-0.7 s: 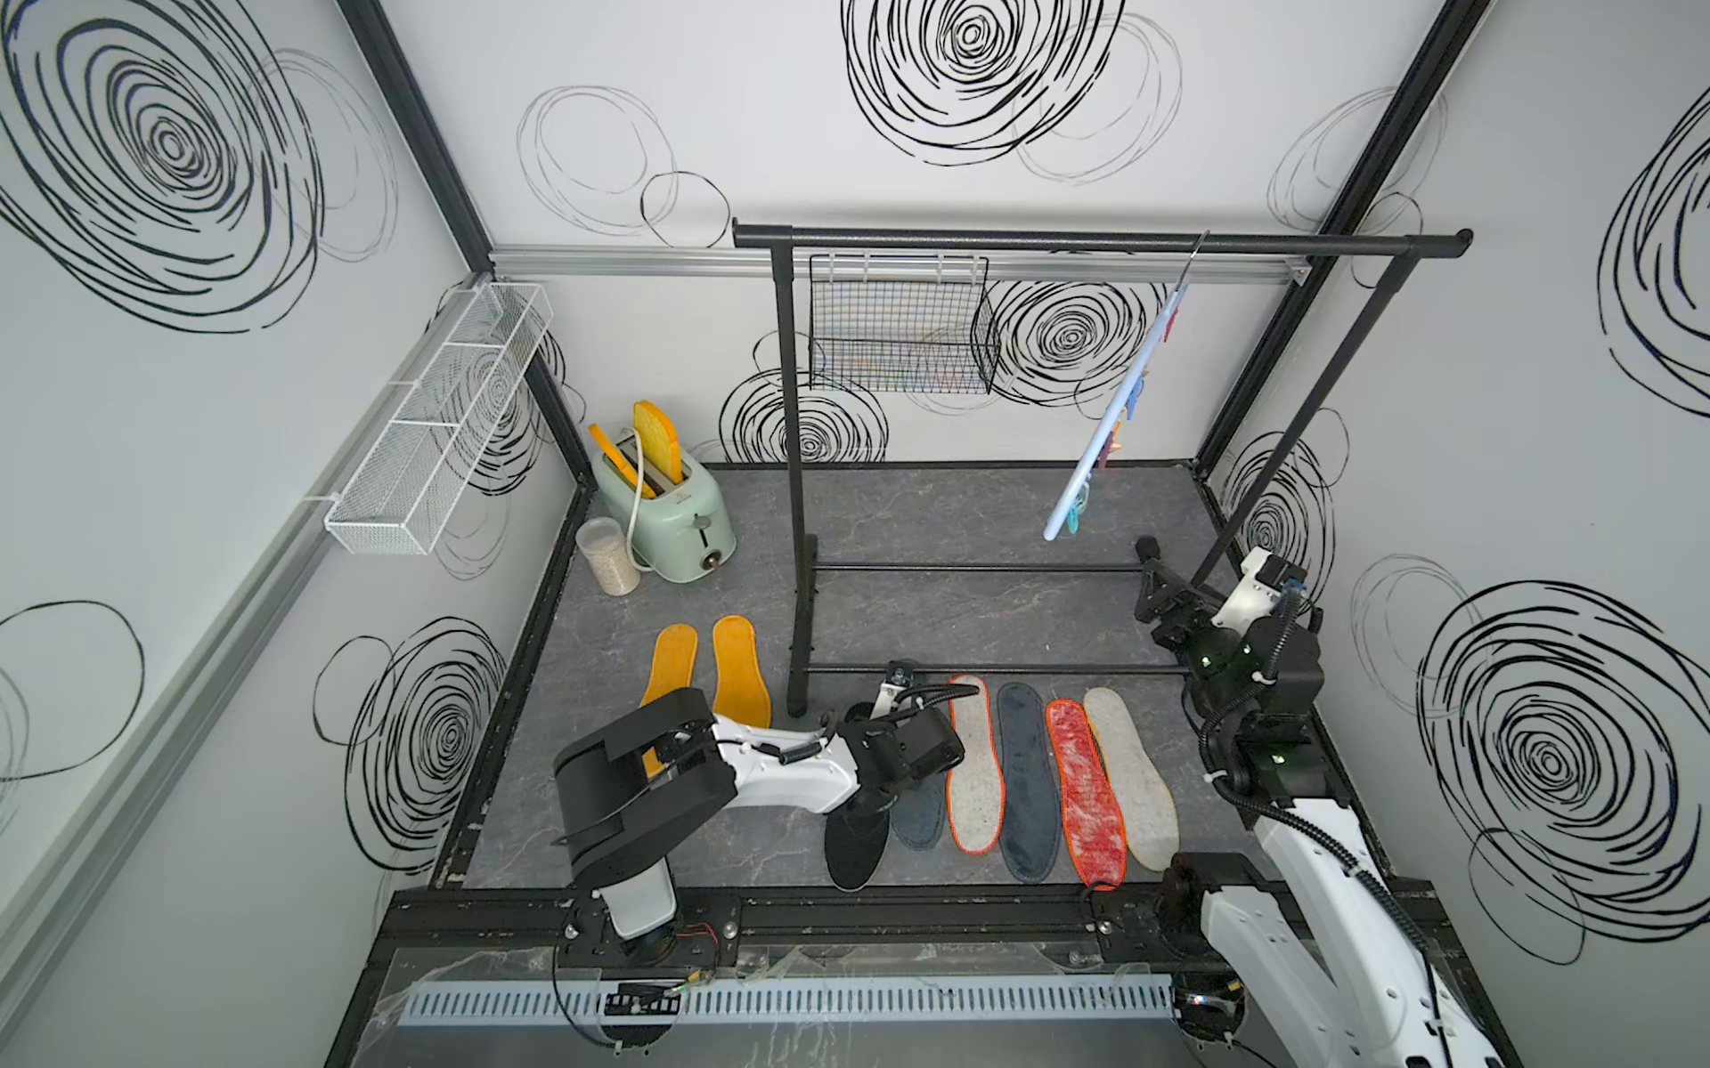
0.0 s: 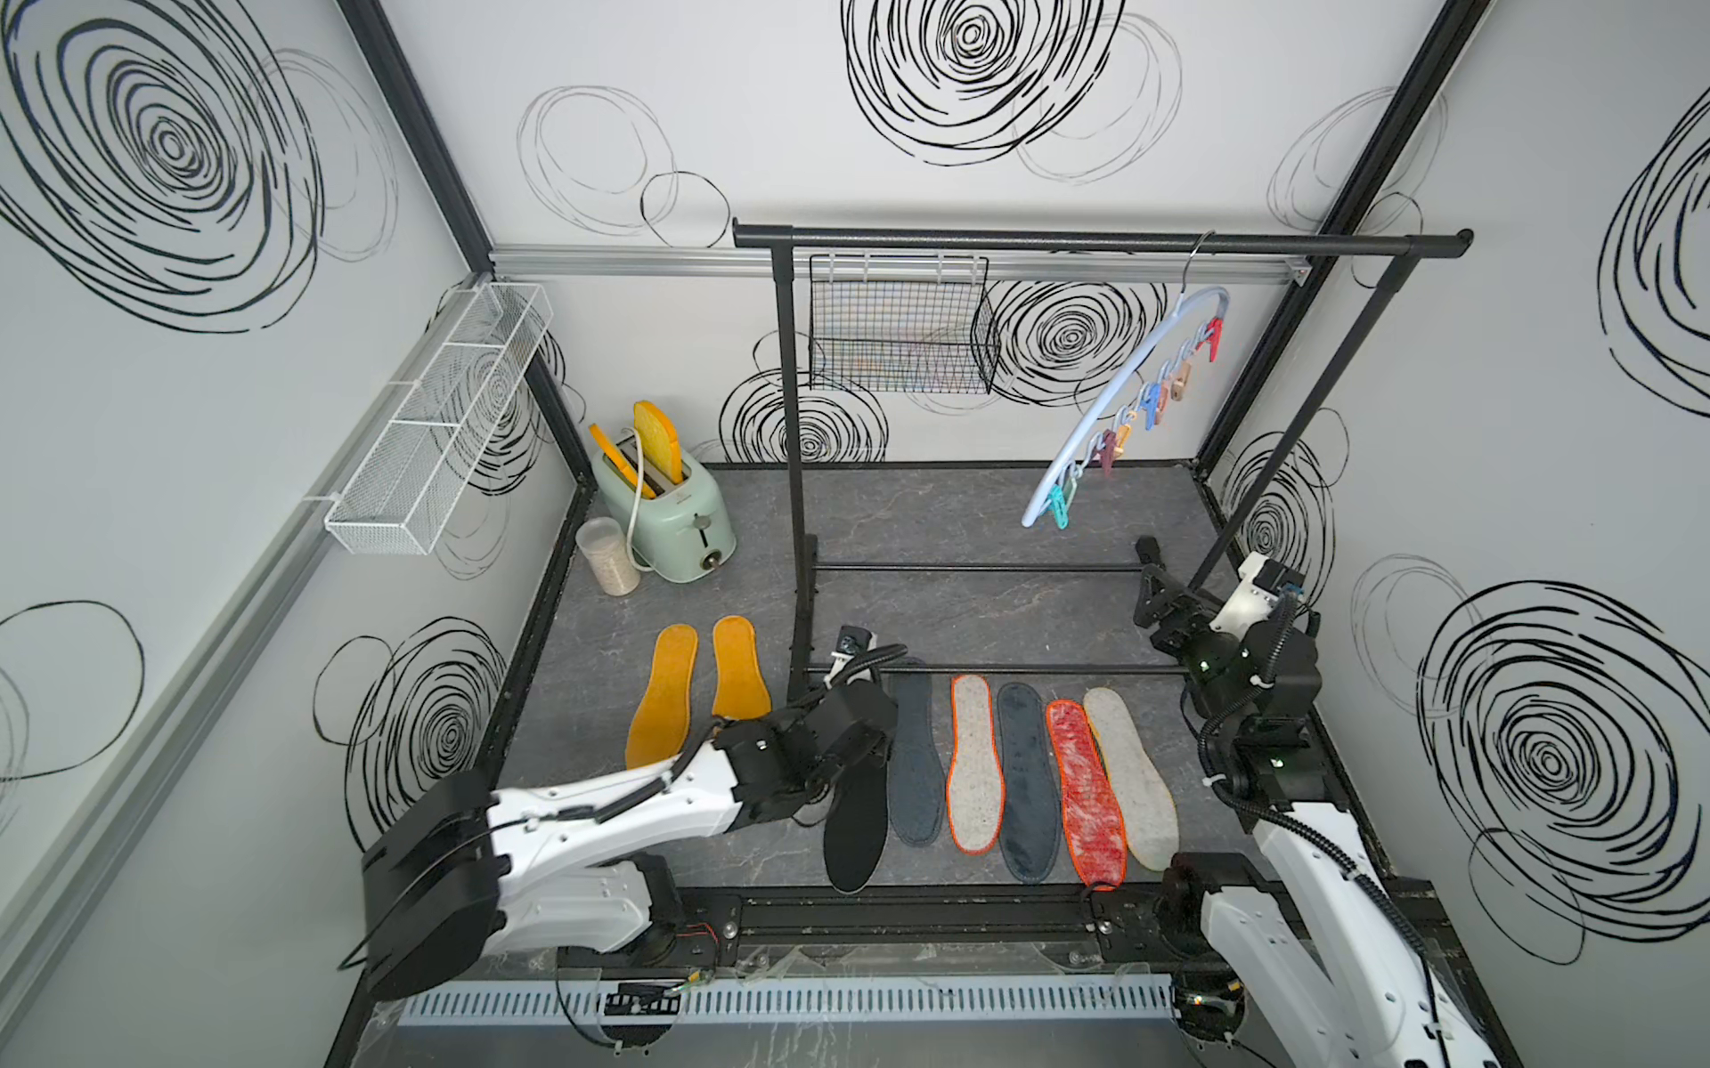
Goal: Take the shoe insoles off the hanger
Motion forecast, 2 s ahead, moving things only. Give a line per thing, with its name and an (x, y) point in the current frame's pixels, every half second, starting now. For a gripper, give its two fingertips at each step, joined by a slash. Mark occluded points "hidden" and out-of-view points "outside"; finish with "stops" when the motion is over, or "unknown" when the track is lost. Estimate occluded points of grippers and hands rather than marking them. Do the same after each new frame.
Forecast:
light blue clip hanger: (1128, 400) (1134, 406) (1141, 411) (1163, 415) (1170, 412)
robot's left gripper: (847, 690)/(892, 701) (700, 660)/(773, 654) (632, 660)/(706, 644) (621, 647)/(691, 631) (656, 601)/(722, 596)
robot's right gripper: (1146, 568)/(1195, 592) (1131, 608)/(1185, 629) (1133, 620)/(1197, 638) (1128, 618)/(1200, 633) (1122, 596)/(1192, 606)

